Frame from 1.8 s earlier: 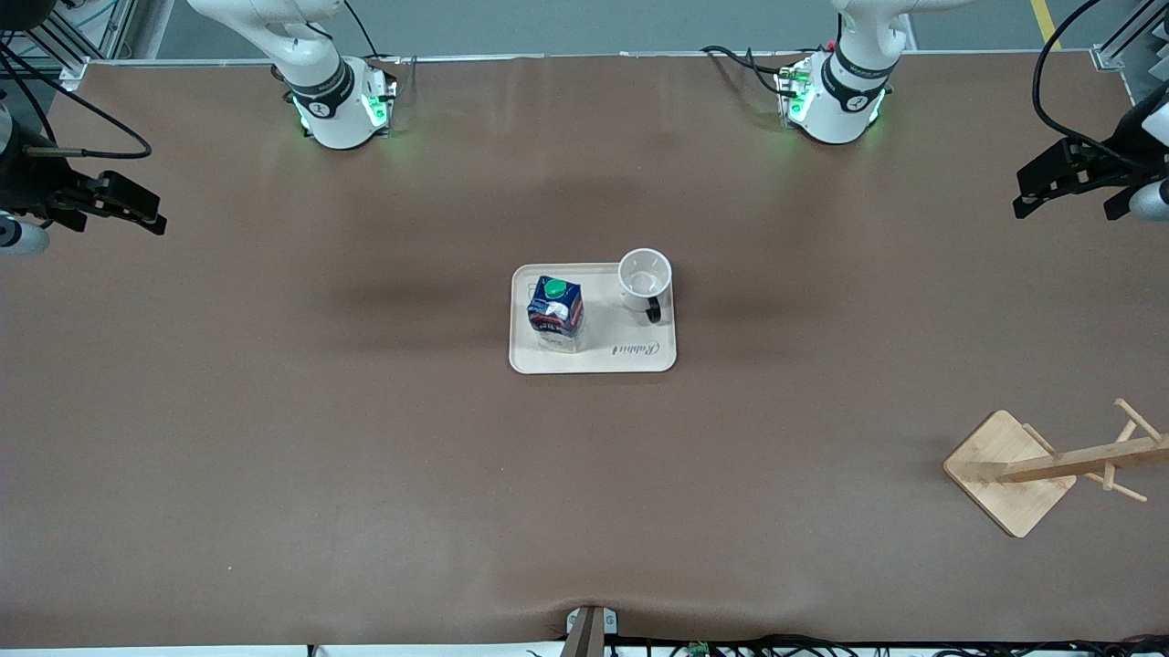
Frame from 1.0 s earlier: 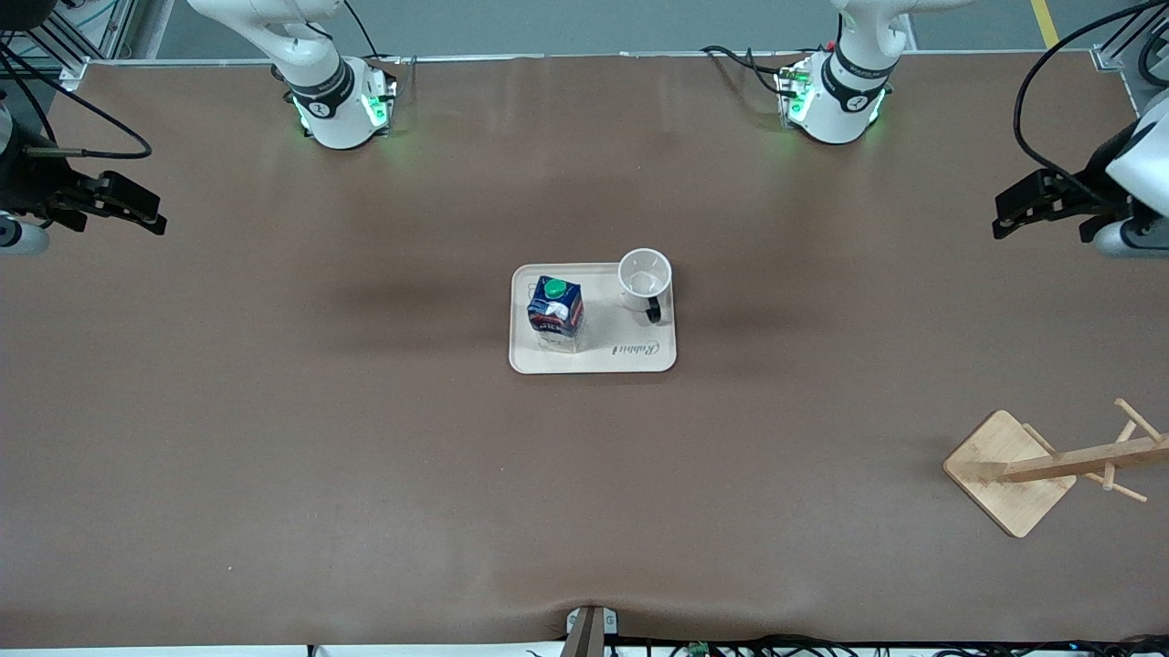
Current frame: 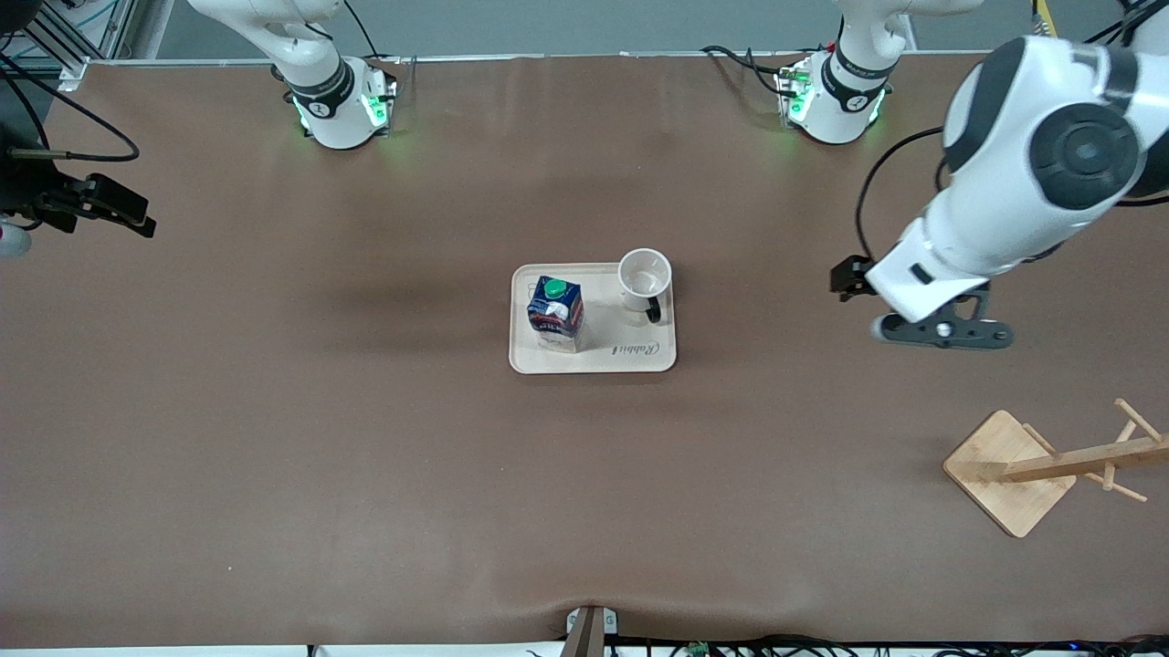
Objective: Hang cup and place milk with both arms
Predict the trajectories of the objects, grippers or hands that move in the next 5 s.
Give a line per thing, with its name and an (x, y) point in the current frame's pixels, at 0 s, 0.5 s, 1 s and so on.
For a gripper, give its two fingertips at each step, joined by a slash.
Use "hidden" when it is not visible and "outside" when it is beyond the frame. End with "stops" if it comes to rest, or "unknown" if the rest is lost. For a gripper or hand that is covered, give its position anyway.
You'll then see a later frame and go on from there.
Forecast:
white smiley mug: (643, 281) (643, 281) (643, 281) (643, 281) (641, 283) (646, 296) (704, 331) (773, 358) (901, 348) (1003, 335) (1048, 347)
robot's left gripper: (847, 294)/(918, 299) (743, 298)/(805, 298) (687, 283)/(741, 280) (660, 274)/(703, 268) (651, 281)/(666, 278) (653, 285)/(656, 285) (686, 317)/(689, 316) (801, 353)/(805, 353) (937, 353)/(942, 354) (1047, 341)/(1051, 342) (1106, 363)/(1111, 366)
robot's right gripper: (78, 226)/(151, 230) (79, 227)/(153, 231) (80, 228)/(153, 231) (91, 236)/(163, 239) (119, 252)/(188, 253) (177, 253)/(244, 251) (270, 243)/(331, 250) (368, 253)/(426, 267) (434, 280)/(489, 295) (486, 296)/(539, 312) (519, 293)/(570, 307)

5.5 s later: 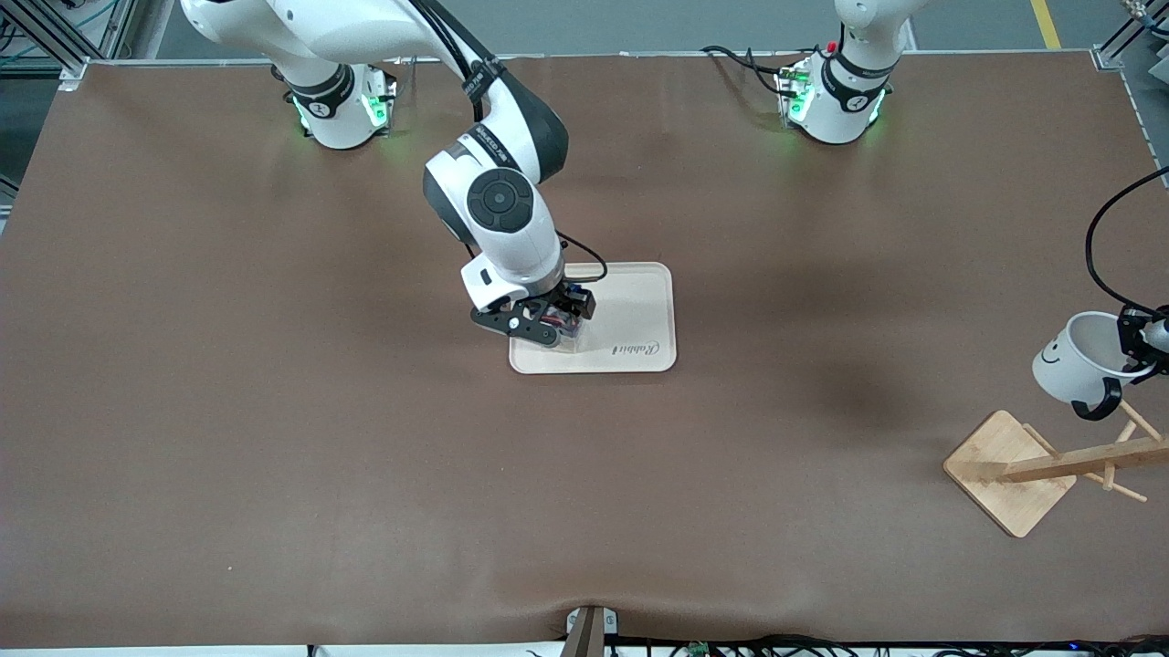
white smiley mug: (1083, 361) (1098, 373) (1100, 384) (1096, 414) (1091, 434) (1091, 433) (1091, 432) (1092, 430) (1098, 418) (1096, 421) (1093, 428)
blue milk carton: (555, 312) (555, 316) (530, 327) (474, 329) (400, 331) (346, 336) (305, 339) (264, 342) (245, 340) stops
robot's left gripper: (1126, 376)/(1131, 378) (1143, 388)/(1148, 390) (1157, 393)/(1162, 396) (1126, 395)/(1163, 414) (1067, 352)/(1138, 376) (994, 325)/(1061, 328) (988, 312)/(1058, 309) (1001, 271)/(1074, 267) (1002, 242)/(1080, 236) (1001, 218)/(1082, 216) (993, 217)/(1075, 216)
robot's right gripper: (528, 302)/(577, 315) (533, 310)/(568, 319) (516, 314)/(546, 324) (443, 325)/(474, 338) (357, 324)/(390, 337) (292, 337)/(324, 349) (236, 348)/(269, 356) (208, 347)/(240, 352) (199, 340)/(229, 344) stops

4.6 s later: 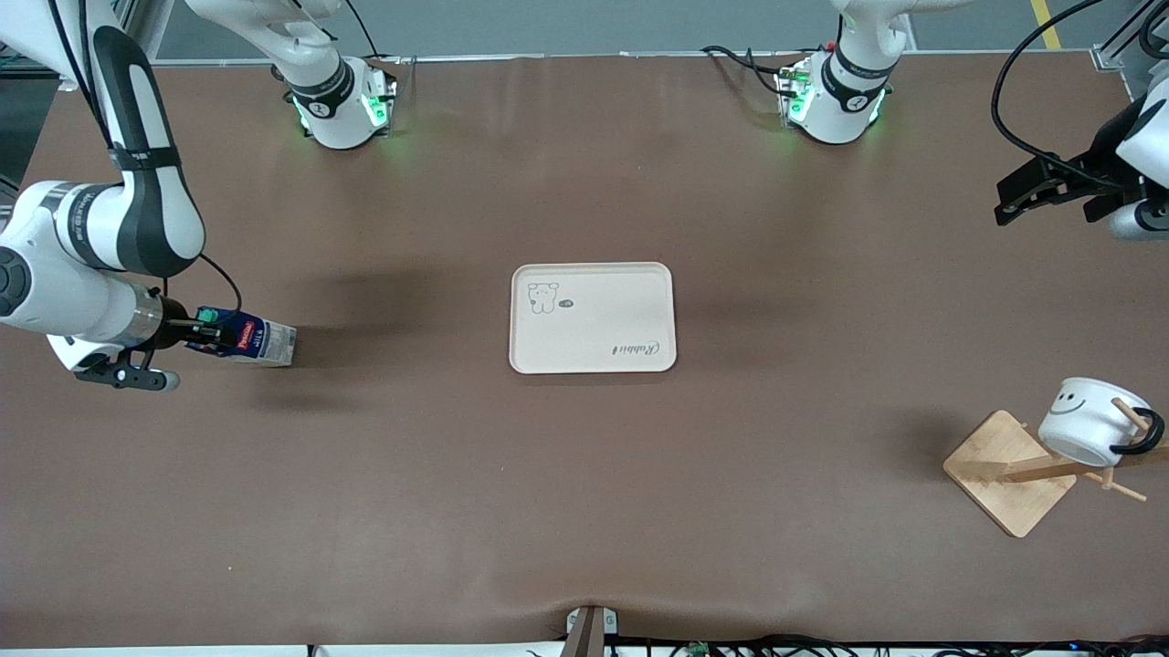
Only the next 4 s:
robot's right gripper: (200, 336)/(230, 340) (194, 331)/(238, 337) (193, 328)/(243, 335) (194, 327)/(245, 334) (190, 330)/(241, 337) (147, 347)/(204, 355) (112, 356)/(178, 354) (76, 309)/(147, 303) (49, 249)/(122, 246)

